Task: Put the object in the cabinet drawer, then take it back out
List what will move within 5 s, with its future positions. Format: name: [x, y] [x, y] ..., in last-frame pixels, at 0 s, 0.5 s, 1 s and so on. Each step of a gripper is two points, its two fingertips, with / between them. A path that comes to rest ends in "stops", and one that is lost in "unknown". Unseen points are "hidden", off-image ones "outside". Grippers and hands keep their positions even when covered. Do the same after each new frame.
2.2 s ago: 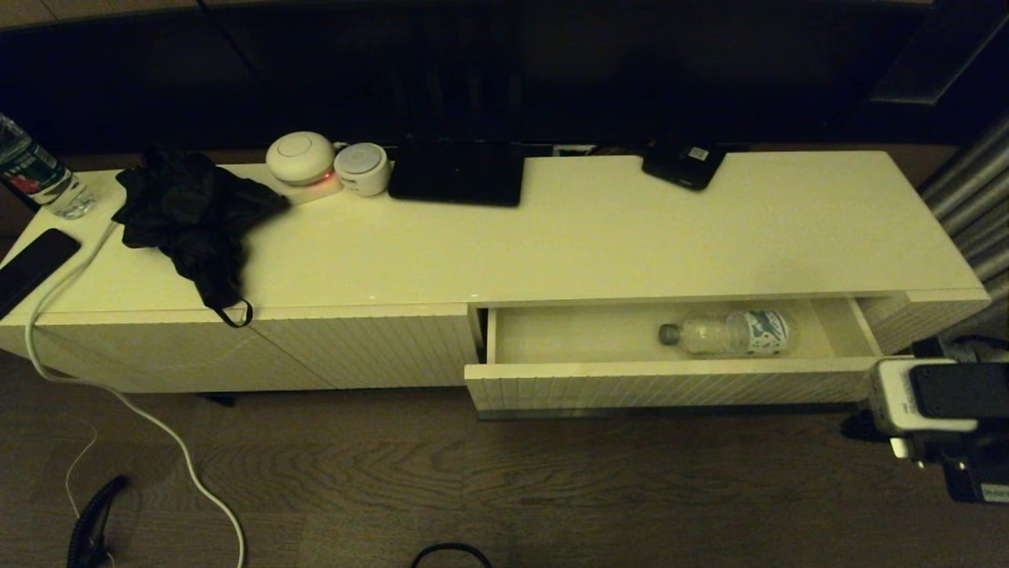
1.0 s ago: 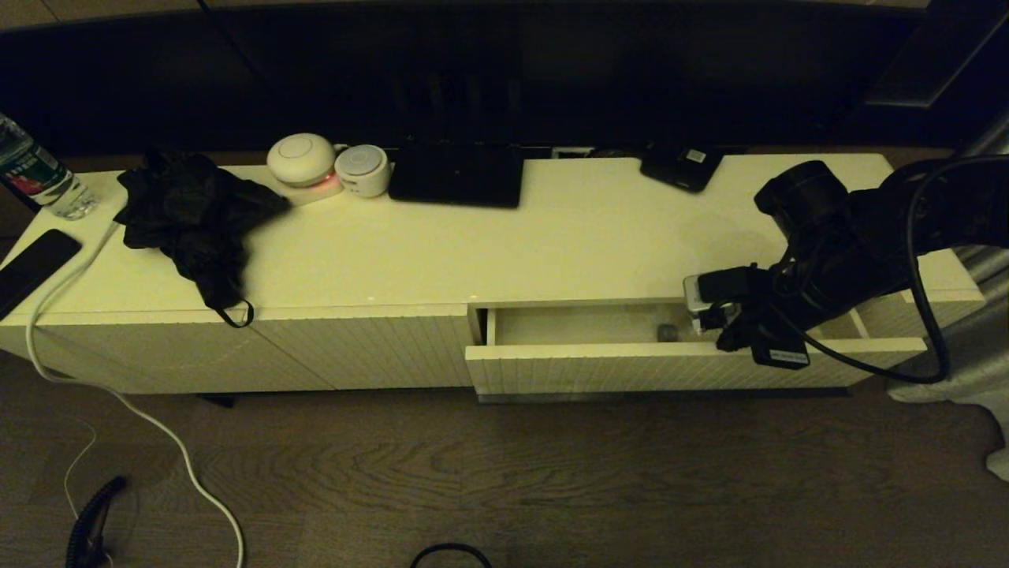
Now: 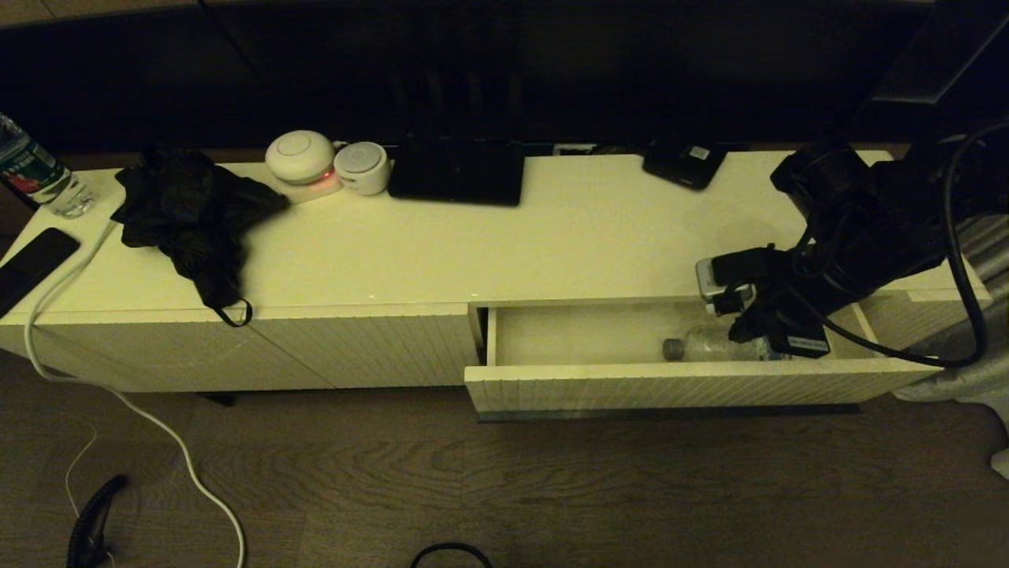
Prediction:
clear plastic water bottle: [733, 347] [733, 346] [735, 348] [745, 372] [752, 407] [755, 417] stops
white cabinet drawer: [689, 358] [689, 358] [690, 360] [696, 372] [703, 391] stops
robot's right gripper: [731, 335]/[731, 333] [717, 327]/[717, 326] [720, 359]/[720, 357] [745, 403]/[745, 401] [769, 449]/[769, 447] [785, 475]/[785, 473] [790, 426]/[789, 424] [827, 397]/[827, 395] [829, 410]/[828, 408] [815, 402]/[814, 400] [807, 423]/[791, 380]

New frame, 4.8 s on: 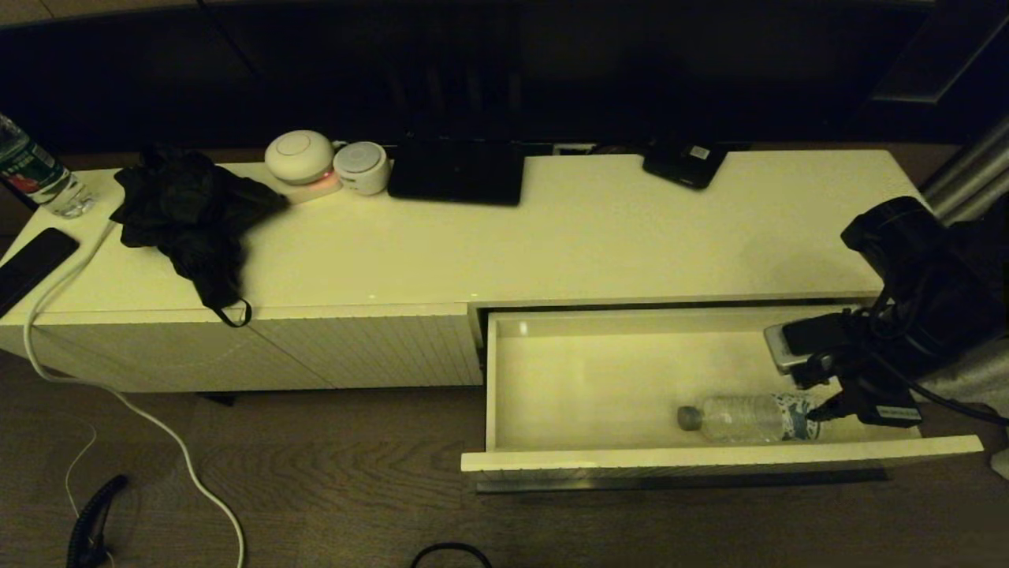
robot's right gripper: [808, 412]/[799, 387] [802, 424]/[780, 366] [785, 415]/[763, 351] [786, 432]/[761, 364] [784, 440]/[758, 372] [784, 447]/[757, 379] [786, 446]/[760, 378] [792, 444]/[767, 377] [790, 440]/[766, 373] [783, 433]/[760, 368] [779, 436]/[756, 372]

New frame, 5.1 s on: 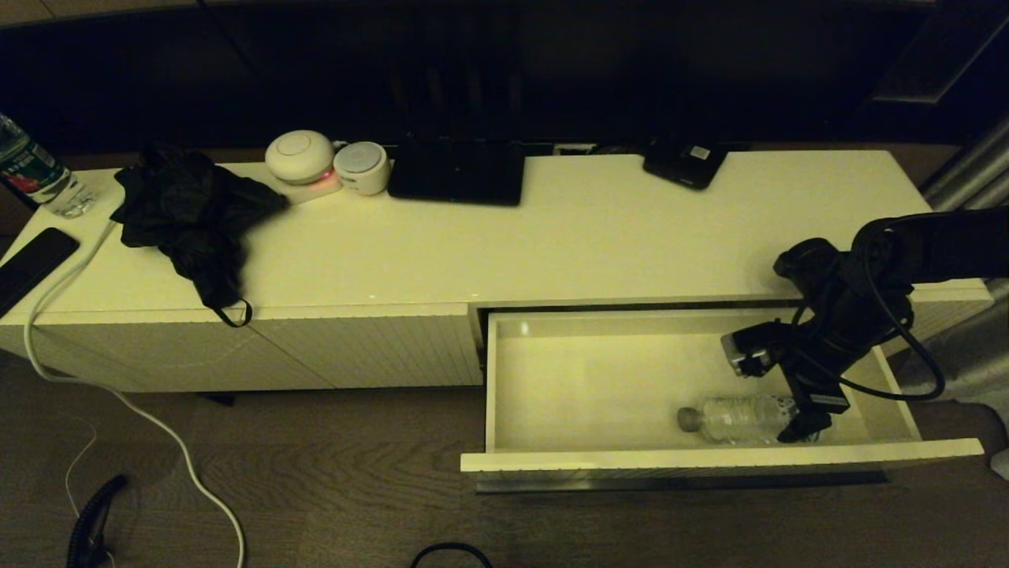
clear plastic water bottle: [755, 418] [754, 415] [752, 412] [758, 398] [776, 358] [799, 303] [823, 247] [828, 166] [822, 124] stops
robot's right gripper: [778, 437]/[756, 373] [777, 434]/[759, 384] [772, 423]/[762, 392] [772, 410]/[762, 379] [792, 391]/[782, 356] [832, 381]/[822, 341] [838, 296]/[851, 258] [817, 188]/[855, 168] [800, 143]/[845, 141] [790, 135]/[833, 141] [797, 134]/[834, 150]

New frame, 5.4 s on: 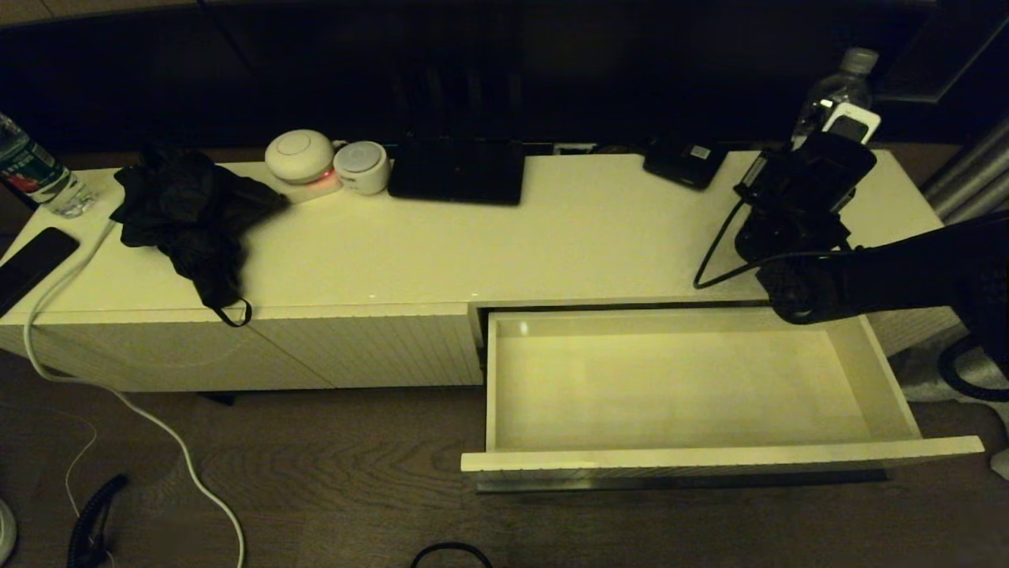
clear plastic water bottle: [818, 131] [818, 144] [817, 157] stops
robot's right gripper: [785, 146]/[819, 164] [772, 160]/[804, 178] [779, 145]/[829, 174] [778, 138]/[840, 174] [804, 96]/[880, 137] [889, 2]/[996, 50] [905, 118]/[966, 112] [914, 292]/[916, 291] [885, 450]/[886, 448] [829, 557]/[828, 554] outside

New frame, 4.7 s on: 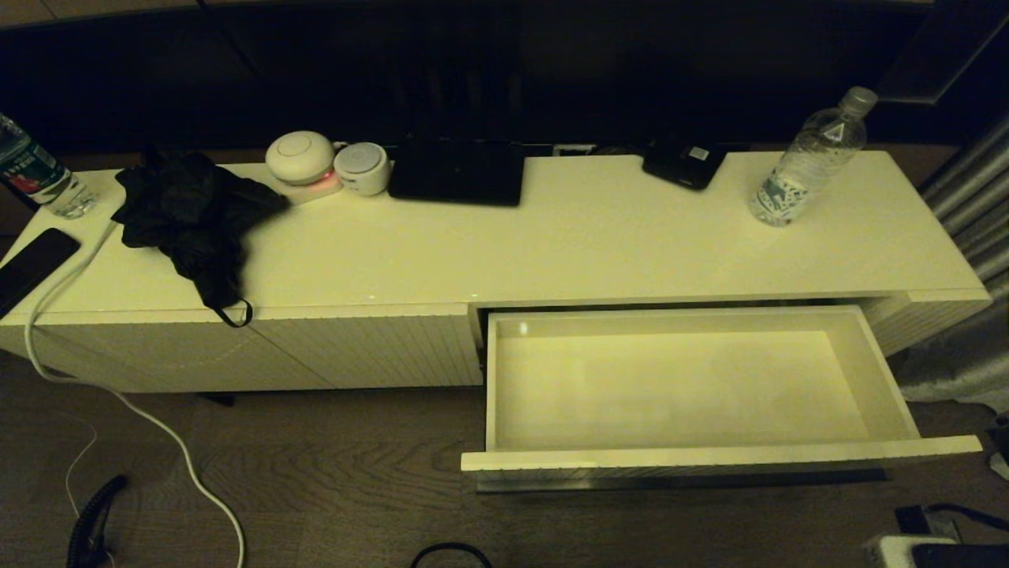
white cabinet drawer: [705, 396] [705, 396] [705, 396] [705, 396] [703, 390] [697, 375] [690, 360] [685, 349] [682, 343] [679, 337] [678, 334]
robot's right gripper: outside outside [791, 555]/[791, 553] [764, 499]/[764, 497] [748, 466]/[748, 464] [731, 436]/[732, 434] [713, 391]/[714, 389] [698, 355]/[699, 353] [687, 324]/[687, 322] [687, 321]/[688, 319] [727, 342]/[727, 341]

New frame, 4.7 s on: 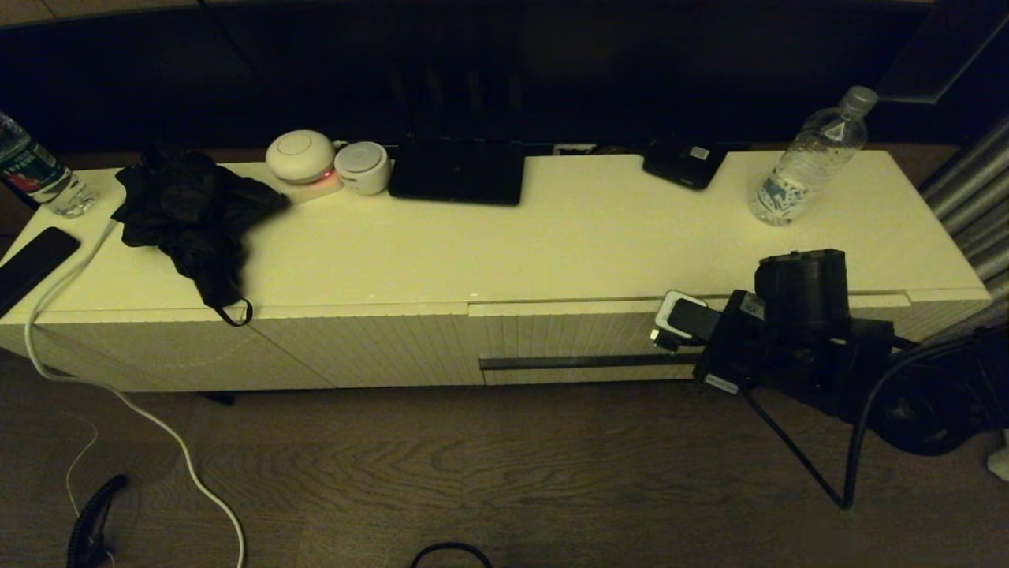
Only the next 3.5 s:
robot's right gripper: [693, 325]/[693, 323] [793, 355]/[794, 354] outside outside outside outside stops

